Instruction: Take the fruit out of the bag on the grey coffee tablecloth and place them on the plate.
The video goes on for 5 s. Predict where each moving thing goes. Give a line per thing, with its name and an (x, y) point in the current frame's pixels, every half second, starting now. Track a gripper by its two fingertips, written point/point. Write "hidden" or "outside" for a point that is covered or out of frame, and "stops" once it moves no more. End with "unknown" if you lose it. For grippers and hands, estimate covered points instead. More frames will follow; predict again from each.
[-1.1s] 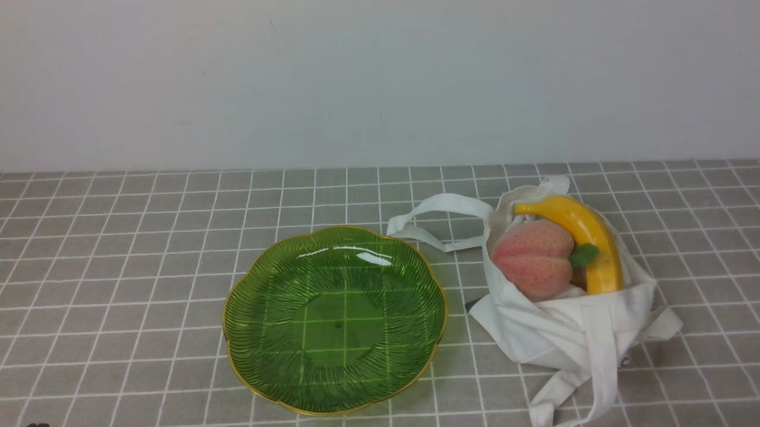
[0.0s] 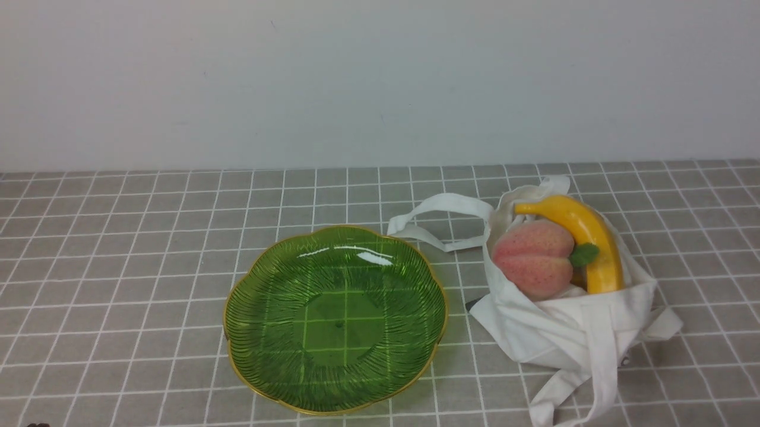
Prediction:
yellow banana: (591, 246) (591, 246) (591, 246) (591, 246) (591, 246) (596, 247) (617, 229) (601, 205) (486, 249) (371, 294) (357, 304)
robot's right gripper: outside outside outside (732, 186)/(734, 186) (599, 201)/(646, 197) (566, 217)/(617, 214) (587, 206)/(614, 203) (625, 72)/(656, 67) outside/(513, 3) (312, 232)/(339, 227) (315, 259)/(364, 242)

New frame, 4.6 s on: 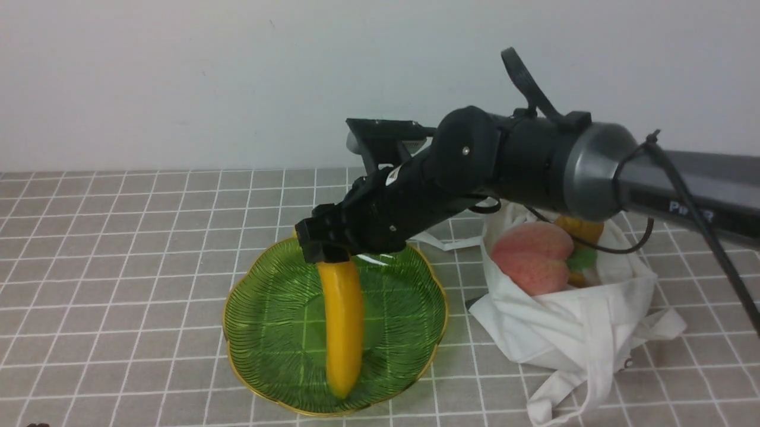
yellow banana: (341, 306) (363, 303) (372, 305) stops
robot's right gripper: (312, 251)/(344, 245) (343, 216)/(387, 193) outside outside outside outside (746, 327)/(746, 327) outside outside stops

